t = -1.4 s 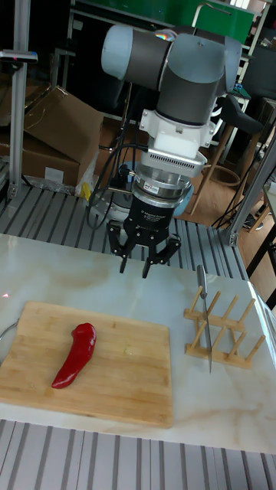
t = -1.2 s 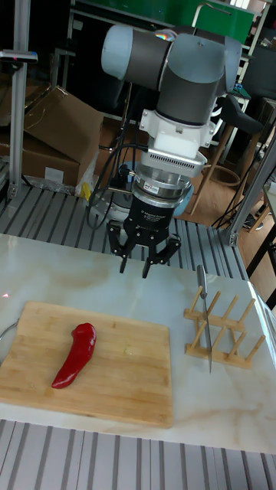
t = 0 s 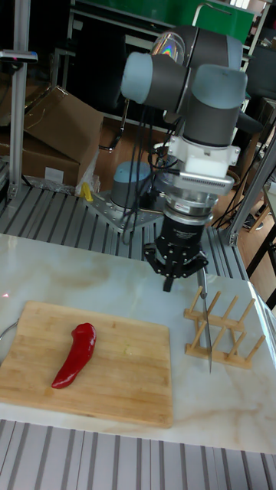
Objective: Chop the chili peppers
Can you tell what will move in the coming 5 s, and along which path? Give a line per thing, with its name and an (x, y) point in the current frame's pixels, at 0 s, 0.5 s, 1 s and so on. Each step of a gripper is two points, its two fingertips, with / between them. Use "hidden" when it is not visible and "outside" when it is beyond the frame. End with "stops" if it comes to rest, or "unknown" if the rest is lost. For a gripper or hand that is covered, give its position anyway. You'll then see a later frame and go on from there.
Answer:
black two-finger gripper: (165, 290)/(168, 291) (170, 291)/(179, 292) (176, 291)/(189, 292) (182, 291)/(200, 293) (185, 289)/(204, 291) (188, 287)/(207, 289) (188, 288)/(206, 291) (189, 290)/(205, 293) (194, 293)/(211, 295) (197, 297)/(213, 298) (198, 301)/(215, 303)

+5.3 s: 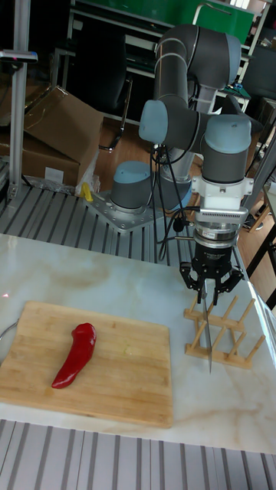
black two-finger gripper: (199, 303)/(215, 304) (199, 305)/(214, 306) (200, 307)/(213, 308) (199, 307)/(212, 308) (199, 306)/(211, 308) (198, 306)/(210, 307) (198, 306)/(209, 307) (201, 305)/(213, 306) (202, 306)/(212, 307) (201, 309)/(210, 310) (201, 310)/(209, 311)

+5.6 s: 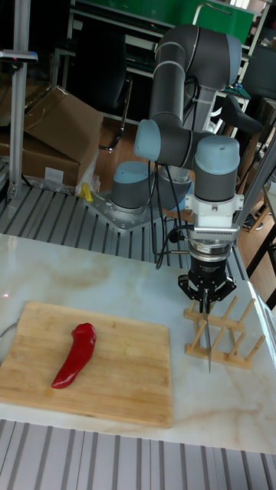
steel cleaver: (207, 319) (207, 319) (207, 319) (207, 316) (207, 313) (205, 297) (204, 278) (189, 270) (169, 273) (155, 280) (151, 277)
black two-finger gripper: (201, 312)/(208, 313) (201, 312)/(208, 312) (202, 311)/(208, 312) (203, 310)/(208, 310) (204, 307)/(208, 307) (203, 292)/(207, 293) (201, 275)/(205, 275) (185, 265)/(189, 265) (161, 266)/(165, 265) (144, 270)/(147, 269) (141, 269)/(144, 267)

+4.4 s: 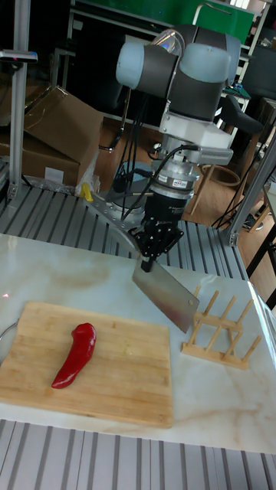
steel cleaver: (156, 280) (152, 277) (148, 274) (144, 283) (139, 291) (135, 297) (132, 295) (121, 304) (110, 313) (103, 316) (98, 317)
black two-finger gripper: (145, 271)/(148, 270) (142, 269)/(144, 268) (138, 267)/(141, 266) (134, 276)/(136, 274) (129, 285)/(131, 283) (124, 291)/(126, 289) (122, 288)/(125, 286) (111, 298)/(113, 296) (99, 308)/(101, 306) (92, 310)/(94, 308) (86, 310)/(89, 308)

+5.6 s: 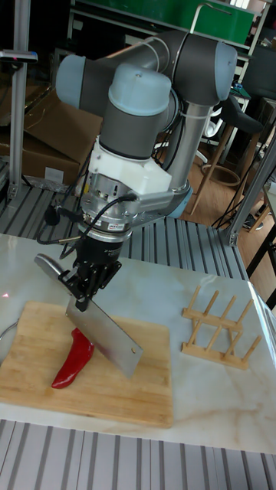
steel cleaver: (91, 319) (91, 321) (91, 323) (87, 328) (81, 332) (80, 332) (80, 330) (80, 327) (79, 329) (78, 331) (78, 332)
black two-finger gripper: (80, 310)/(83, 308) (83, 311)/(87, 310) (86, 312)/(90, 311) (86, 315)/(90, 315) (85, 319)/(89, 320) (85, 319)/(89, 320) (85, 317)/(90, 318) (86, 314)/(90, 316) (85, 316)/(89, 317) (83, 318)/(88, 319) (83, 319)/(87, 321)

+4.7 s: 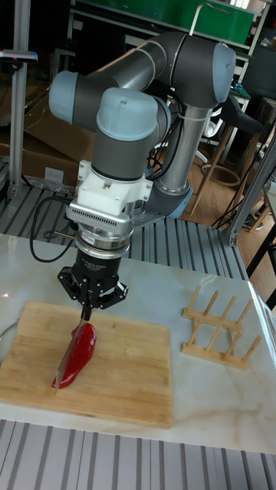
steel cleaver: (78, 332) (78, 332) (78, 333) (78, 334) (78, 335) (79, 335) (79, 336) (80, 336) (79, 337) stops

